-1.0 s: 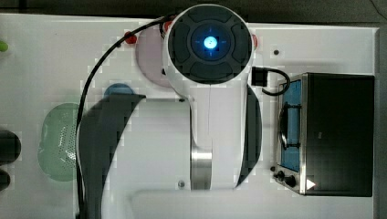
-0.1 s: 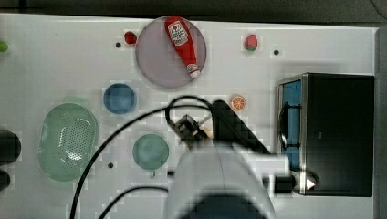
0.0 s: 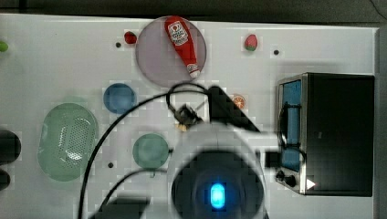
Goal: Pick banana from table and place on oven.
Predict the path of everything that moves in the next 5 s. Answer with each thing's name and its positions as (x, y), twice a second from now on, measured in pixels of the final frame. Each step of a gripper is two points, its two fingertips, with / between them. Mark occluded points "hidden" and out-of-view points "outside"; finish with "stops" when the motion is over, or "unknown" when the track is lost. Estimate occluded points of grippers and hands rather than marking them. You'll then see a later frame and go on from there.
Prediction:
peeled toy banana: (198, 132) (198, 132) (198, 132) hidden hidden hidden hidden (279, 110) hidden hidden hidden
gripper: (222, 153)/(193, 121) (208, 136)/(188, 114) (203, 140)/(185, 121) (199, 144)/(182, 127) (193, 137)/(186, 129) (192, 129)/(186, 122) (197, 125)/(188, 115) (235, 111)/(225, 97) (327, 136)/(319, 124) (352, 160)/(340, 147) (355, 133)/(330, 110)

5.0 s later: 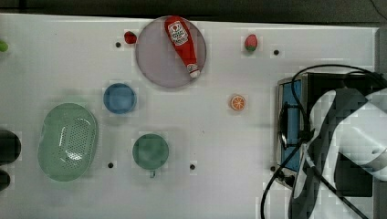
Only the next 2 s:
gripper: (356, 135)/(332, 113) (333, 138)/(303, 115) (270, 128)/(241, 91) (192, 154)/(161, 116) (213, 152)/(188, 114)

